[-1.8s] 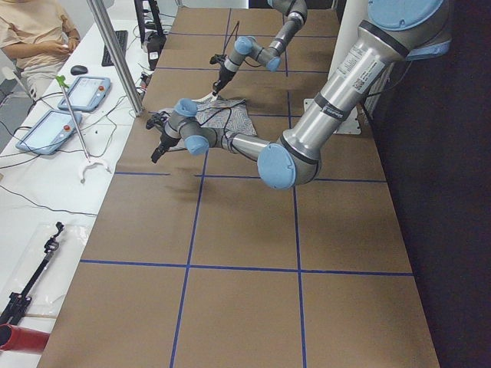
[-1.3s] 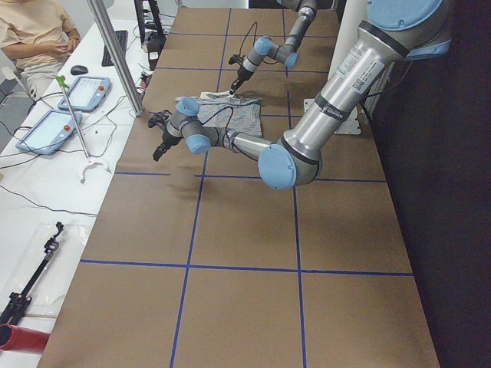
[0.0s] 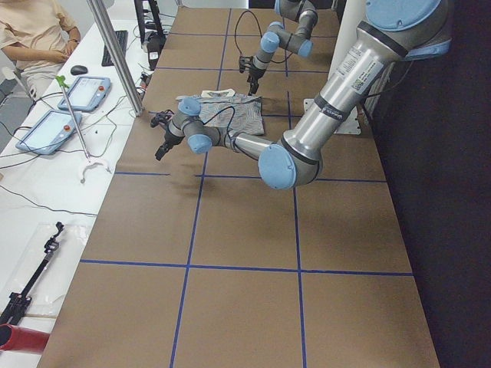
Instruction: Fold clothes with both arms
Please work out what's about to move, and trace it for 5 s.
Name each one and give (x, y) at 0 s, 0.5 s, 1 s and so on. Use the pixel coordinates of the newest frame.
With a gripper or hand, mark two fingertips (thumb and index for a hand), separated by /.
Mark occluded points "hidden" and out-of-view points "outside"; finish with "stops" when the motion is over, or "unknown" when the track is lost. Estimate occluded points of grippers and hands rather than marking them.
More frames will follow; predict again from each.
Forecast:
robot's left gripper: (159, 160)/(170, 149) (162, 158)/(173, 147) (163, 157)/(174, 146) (163, 157)/(174, 146) (163, 157)/(174, 145) (164, 158)/(174, 146) (165, 156)/(176, 145) (177, 146)/(187, 133) (199, 136)/(205, 121) (242, 135)/(241, 121) (261, 133)/(258, 123)
robot's right gripper: (250, 96)/(249, 84) (258, 99)/(254, 90) (259, 101)/(256, 95) (258, 101)/(257, 98) (255, 94)/(255, 94) (259, 89)/(258, 88) (254, 84)/(252, 76) (239, 73)/(240, 65) stops

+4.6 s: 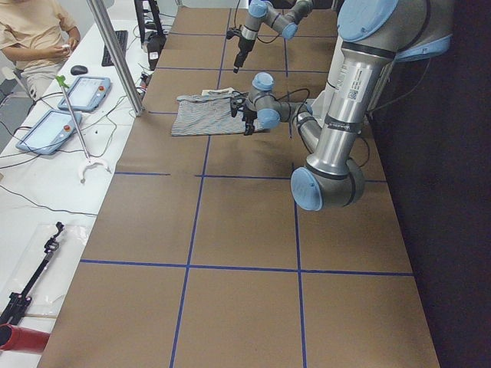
robot's left gripper: (246, 135)/(244, 122) (262, 133)/(258, 123) (263, 133)/(259, 124) (263, 133)/(260, 124) (265, 131)/(262, 124) (264, 131)/(263, 125) (264, 131)/(263, 126) (264, 125)/(263, 125) stops
robot's right gripper: (236, 74)/(240, 69) (235, 74)/(240, 68) (234, 73)/(239, 67) (234, 73)/(239, 67) (234, 73)/(239, 67) (234, 73)/(239, 67) (234, 73)/(239, 67) (240, 81)/(245, 75) (245, 93)/(252, 88) (248, 98)/(254, 94) (250, 98)/(256, 94)

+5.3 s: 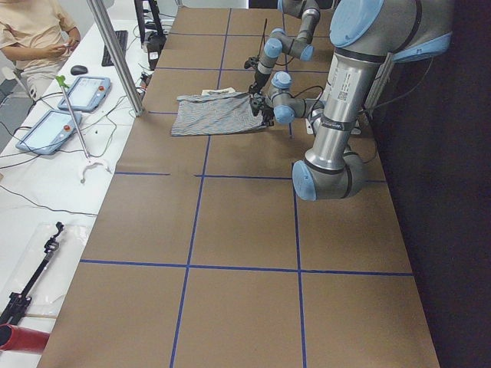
striped shirt: (219, 113) (219, 113) (219, 113) (219, 113) (219, 113) (219, 113) (219, 112) (219, 112) (219, 111) (234, 111) (247, 112)
robot's left gripper: (263, 125)/(263, 125) (263, 125)/(263, 125) (263, 125)/(263, 124) (263, 125)/(263, 124) (263, 125)/(263, 124) (263, 125)/(263, 124) (263, 125)/(263, 124) (263, 124)/(263, 124) (264, 118)/(264, 118) (277, 96)/(277, 95) (274, 97)/(274, 96)
robot's right gripper: (252, 99)/(258, 94) (253, 100)/(258, 95) (254, 99)/(256, 97) (254, 98)/(255, 97) (252, 99)/(257, 95) (252, 100)/(257, 95) (252, 99)/(256, 96) (254, 98)/(254, 98) (254, 96)/(255, 96) (265, 77)/(265, 77) (267, 76)/(267, 75)

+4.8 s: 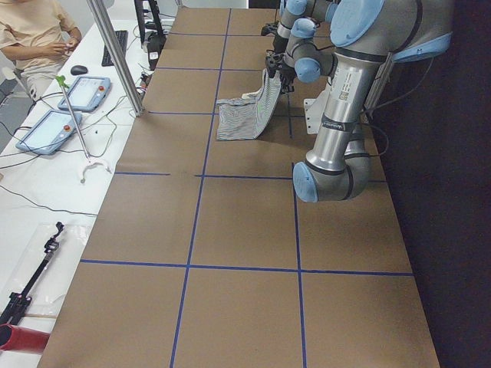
striped shirt: (249, 111) (244, 114) (240, 117) stops
person's right hand: (64, 46)/(71, 50) (64, 45)/(70, 49) (64, 44)/(69, 49) (64, 44)/(69, 49) (64, 45)/(70, 50) (65, 47)/(70, 51) (67, 48)/(72, 52) (69, 50)/(73, 54) (70, 49)/(75, 54) (72, 46)/(77, 50) (74, 42)/(79, 46)
robot's left gripper: (280, 94)/(280, 93) (255, 103)/(255, 103) (235, 116)/(234, 116) (225, 129)/(225, 129) (224, 131)/(224, 130) (223, 132)/(225, 121) (222, 132)/(225, 118) (218, 141)/(223, 127) (217, 148)/(223, 133) stops
robot's right gripper: (270, 73)/(270, 72) (251, 82)/(251, 81) (228, 96)/(229, 96) (225, 101)/(226, 101) (226, 102)/(226, 101) (224, 104)/(229, 98) (243, 117)/(245, 106) (246, 120)/(246, 108) (240, 118)/(240, 106) (220, 119)/(222, 107) (203, 112)/(207, 100)

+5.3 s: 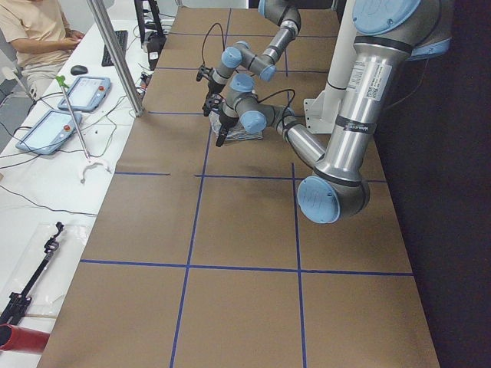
person's left hand: (77, 32)/(84, 36) (77, 33)/(83, 36) (77, 33)/(83, 37) (75, 29)/(83, 33) (74, 25)/(82, 29) (87, 21)/(95, 24) (105, 16)/(111, 20) (110, 15)/(116, 18) (111, 15)/(117, 18) (106, 16)/(112, 20) (94, 18)/(99, 22)
person's right hand: (75, 40)/(81, 44) (75, 39)/(80, 43) (74, 39)/(80, 42) (76, 34)/(82, 37) (78, 30)/(84, 33) (77, 32)/(83, 35) (76, 37)/(81, 41) (75, 39)/(80, 42) stops
robot's left gripper: (218, 146)/(223, 131) (218, 145)/(223, 130) (218, 144)/(223, 130) (218, 145)/(223, 130) (218, 145)/(223, 130) (218, 145)/(223, 131) (218, 146)/(223, 131) (218, 143)/(222, 128) (217, 136)/(218, 121) (214, 131)/(217, 116) (216, 132)/(219, 119)
robot's right gripper: (204, 111)/(208, 99) (212, 109)/(215, 98) (213, 107)/(215, 101) (219, 106)/(220, 100) (223, 107)/(224, 102) (221, 103)/(221, 103) (217, 100)/(217, 100) (214, 102)/(216, 95) (211, 94)/(214, 83) stops

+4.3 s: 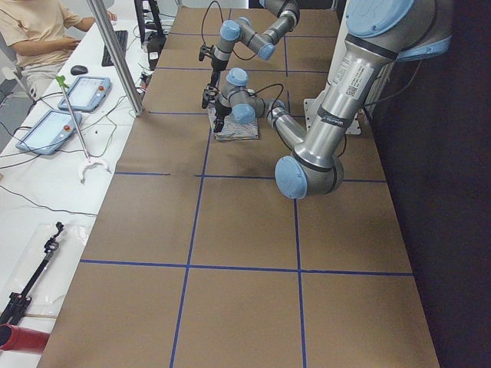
striped shirt: (234, 116) (234, 116) (234, 116) (234, 116) (234, 116) (233, 117) (232, 119) (228, 122) stops
person's left hand: (111, 15)/(117, 18) (99, 17)/(105, 21) (87, 19)/(92, 23) (75, 21)/(80, 26) (98, 16)/(104, 20) (112, 13)/(118, 17) (121, 11)/(127, 15) (126, 14)/(132, 18) stops
robot's left gripper: (215, 132)/(217, 117) (215, 132)/(218, 117) (216, 134)/(219, 121) (216, 136)/(219, 124) (215, 139)/(217, 130) (215, 138)/(215, 136) (213, 142)/(213, 141) (203, 144)/(203, 144) (206, 144)/(209, 134) (209, 171)/(219, 155) (208, 242)/(220, 222)
robot's right gripper: (211, 92)/(214, 81) (212, 91)/(214, 80) (212, 91)/(215, 80) (213, 91)/(215, 80) (213, 91)/(216, 80) (213, 91)/(216, 80) (213, 91)/(216, 81) (213, 91)/(216, 81) (215, 86)/(216, 75) (226, 51)/(224, 42) (243, 30)/(243, 21)

